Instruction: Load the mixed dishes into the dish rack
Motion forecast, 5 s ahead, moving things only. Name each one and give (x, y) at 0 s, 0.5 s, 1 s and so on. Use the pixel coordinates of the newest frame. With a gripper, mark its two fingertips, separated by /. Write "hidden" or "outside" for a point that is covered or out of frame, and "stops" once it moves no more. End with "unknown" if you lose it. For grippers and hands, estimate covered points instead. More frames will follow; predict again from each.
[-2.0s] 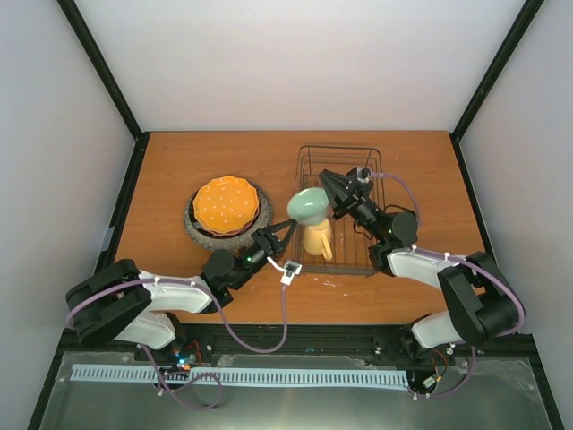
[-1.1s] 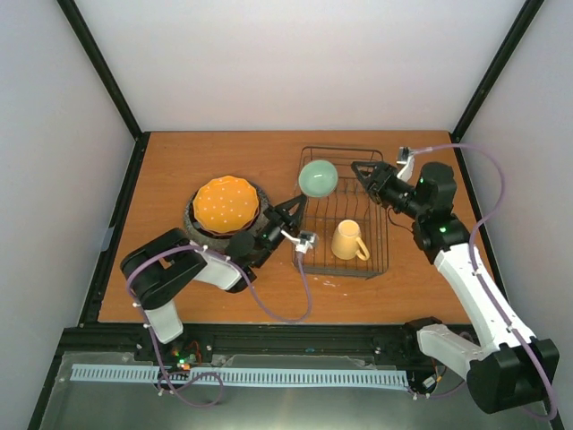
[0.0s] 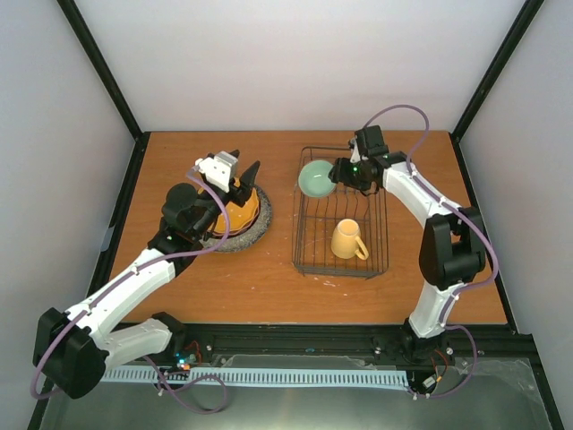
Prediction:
mint green bowl: (318, 178) (318, 178) (319, 177) (332, 144) (315, 154) (296, 172) (295, 170) (299, 165) stops
robot's left gripper: (238, 151)/(257, 161) (238, 153)/(257, 163) (241, 158)/(259, 168) (254, 171)/(260, 181) (270, 171)/(264, 176) (280, 168)/(272, 173) (283, 166)/(275, 175) (285, 164)/(282, 169) (290, 166)/(286, 176) (286, 171)/(278, 185) (287, 167)/(282, 182)
robot's right gripper: (329, 176)/(346, 181) (331, 183)/(334, 183) (330, 181)/(332, 182) (331, 149)/(332, 150) (309, 161)/(308, 162) (289, 182)/(289, 184) (286, 180)/(285, 182) (290, 173)/(289, 175) stops

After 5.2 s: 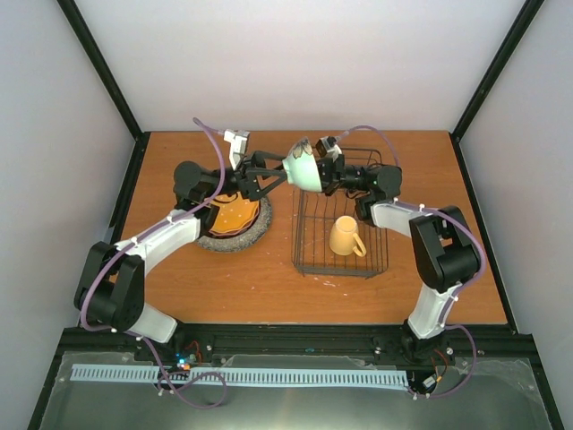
mint green bowl: (304, 167) (303, 167) (300, 170) (300, 165) (298, 159) (301, 158) (309, 156) (305, 160) stops
robot's left gripper: (291, 162)/(287, 177) (291, 159)/(291, 167) (289, 153)/(290, 167) (286, 161)/(290, 176) (293, 172)/(295, 184) (293, 185)/(293, 185) (266, 163)/(271, 184) (272, 164)/(277, 180) (283, 161)/(286, 178) (290, 162)/(292, 178) (290, 160)/(292, 171)
robot's right gripper: (294, 173)/(294, 175) (299, 170)/(299, 171) (294, 175)/(294, 176) (294, 171)/(293, 172) (293, 165)/(293, 167) (295, 165)/(294, 166) (302, 160)/(301, 161) (299, 165)/(298, 166) stops

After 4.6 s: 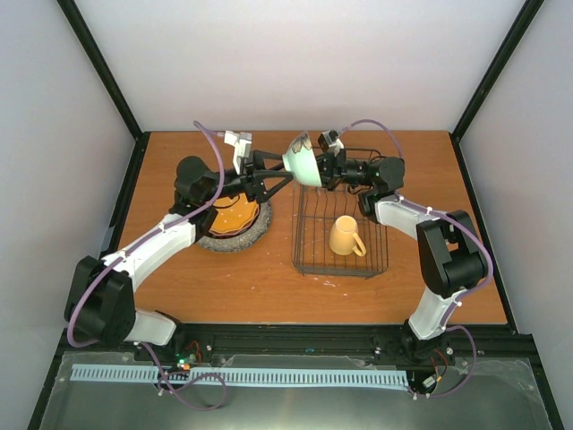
mint green bowl: (303, 162) (303, 161) (304, 161) (306, 165) (309, 170) (309, 168) (319, 183) (322, 197) (322, 208) (321, 214) (320, 223)
robot's left gripper: (290, 160)/(292, 176) (290, 160)/(291, 170) (290, 159)/(291, 170) (290, 164)/(293, 174) (291, 168)/(295, 178) (292, 166)/(296, 177) (300, 175)/(307, 185) (309, 194)/(320, 207) (308, 191)/(319, 205) (304, 199)/(315, 214) (311, 210)/(320, 226)
robot's right gripper: (296, 168)/(295, 169) (296, 166)/(295, 167) (296, 166)/(295, 167) (295, 166)/(292, 172) (313, 164)/(308, 171) (326, 165)/(324, 171) (349, 170)/(355, 175) (367, 171)/(376, 175) (370, 174)/(380, 178) (372, 177)/(381, 181) (371, 180)/(381, 183)

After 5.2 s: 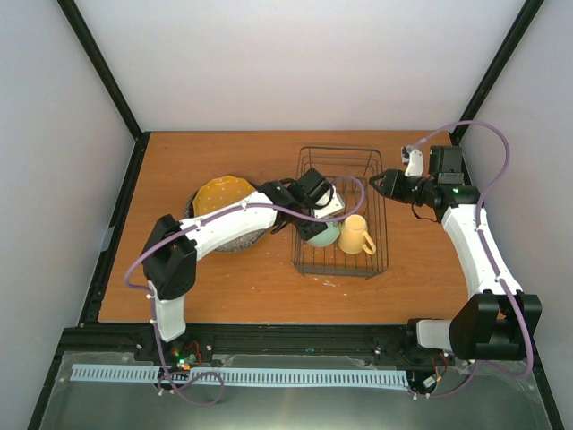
mint green bowl: (321, 230) (319, 245) stops
orange polka-dot plate: (226, 204) (226, 204) (226, 204) (226, 204) (226, 204) (226, 204) (226, 204) (226, 204) (226, 199) (226, 192) (226, 185)
robot's left gripper: (311, 214)/(320, 231) (316, 229)/(323, 245) (315, 227)/(324, 246) (308, 207)/(325, 236) (170, 141)/(195, 143) (182, 212)/(195, 204) (188, 217)/(199, 212) (193, 213)/(200, 210) (197, 212)/(199, 211) (193, 208)/(194, 208) (194, 194)/(195, 194)
robot's right gripper: (371, 181)/(380, 184) (370, 182)/(380, 185) (370, 183)/(380, 186) (372, 184)/(382, 187) (374, 181)/(385, 184) (368, 187)/(379, 189) (366, 187)/(377, 189) (366, 187)/(376, 189) (365, 188)/(375, 190) (358, 190)/(369, 192) (327, 195)/(340, 195)

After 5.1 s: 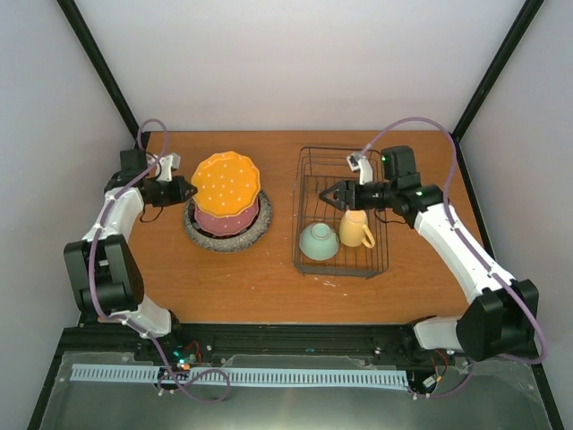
orange polka-dot plate: (226, 184) (244, 169) (261, 172) (265, 167) (278, 170) (296, 170) (318, 168) (324, 181) (321, 186) (314, 186) (313, 189)
robot's left gripper: (195, 191)/(196, 190) (218, 174)/(219, 174) (227, 171)/(228, 171) (229, 165)/(230, 165) (251, 170)/(252, 170) (257, 169)/(271, 173) (200, 166)/(232, 169) (187, 159)/(223, 160) (183, 160)/(220, 162) stops
robot's right gripper: (320, 196)/(334, 196) (290, 202)/(302, 202) (288, 194)/(298, 194) (289, 192)/(300, 191) (289, 186)/(295, 186) (298, 184)/(301, 184) (342, 168)/(349, 169) (331, 193)/(338, 193) (325, 188)/(332, 189) (318, 192)/(325, 192) (311, 197)/(325, 197)

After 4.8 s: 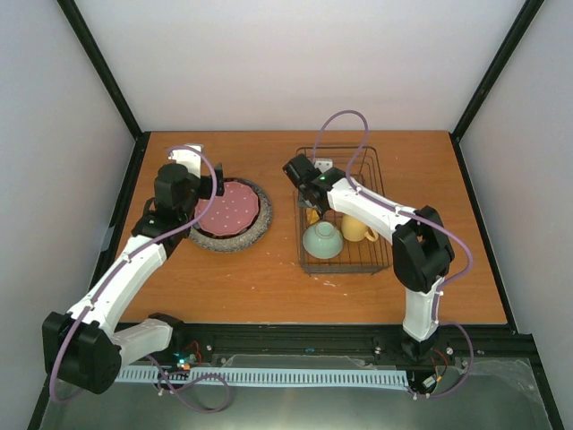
pink polka-dot plate: (227, 209) (227, 209) (227, 209) (227, 209) (230, 208) (234, 207) (237, 203) (236, 173) (235, 163) (233, 161) (232, 159)
robot's left gripper: (182, 162)/(219, 165) (192, 167)/(227, 172) (181, 190)/(205, 183) (191, 212)/(206, 204) (196, 218)/(210, 210) (211, 217)/(212, 216) (211, 212)/(212, 211) (208, 183)/(209, 183) (206, 173)/(207, 173) (207, 173)/(208, 173) (202, 172)/(203, 171)
robot's right gripper: (316, 196)/(322, 197) (309, 195)/(326, 196) (328, 161)/(351, 164) (337, 172)/(360, 175) (339, 169)/(361, 172) (339, 169)/(361, 172) (333, 167)/(360, 170) (299, 169)/(325, 169) (265, 170)/(281, 173) (250, 167)/(263, 171) (241, 165)/(245, 166)

